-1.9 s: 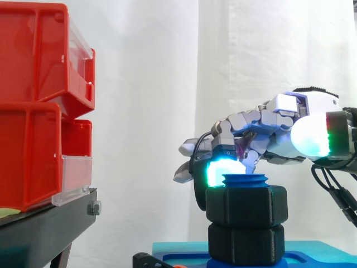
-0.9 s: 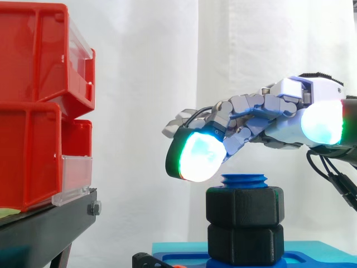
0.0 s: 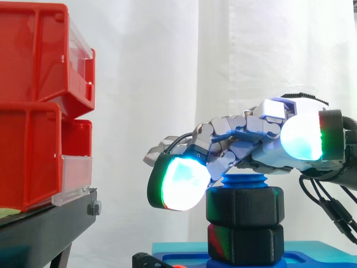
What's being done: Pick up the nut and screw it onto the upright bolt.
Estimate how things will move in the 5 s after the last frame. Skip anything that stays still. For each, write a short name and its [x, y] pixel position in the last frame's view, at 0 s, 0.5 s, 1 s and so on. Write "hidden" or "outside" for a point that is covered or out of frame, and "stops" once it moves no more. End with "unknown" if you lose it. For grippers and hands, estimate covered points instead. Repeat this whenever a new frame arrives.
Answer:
robot's hand: [236, 195] [242, 199] [251, 199] [249, 194] [215, 137] [208, 170] [211, 182] [213, 182] [218, 185] [223, 185] [230, 187]

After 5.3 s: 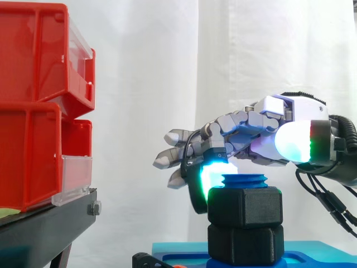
robot's hand: [227, 178] [226, 164] [219, 165] [225, 181] [224, 182] [226, 192] [228, 199] [231, 203] [231, 207] stops

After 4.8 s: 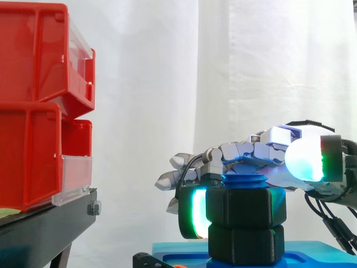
robot's hand: [232, 210] [231, 207] [231, 207] [231, 207] [231, 206] [226, 167] [247, 119] [266, 80] [319, 39] outside [353, 115]

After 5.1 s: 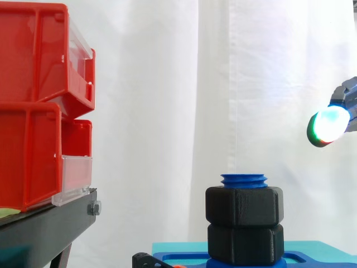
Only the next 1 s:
robot's hand: [353, 112] [353, 96] [352, 96]

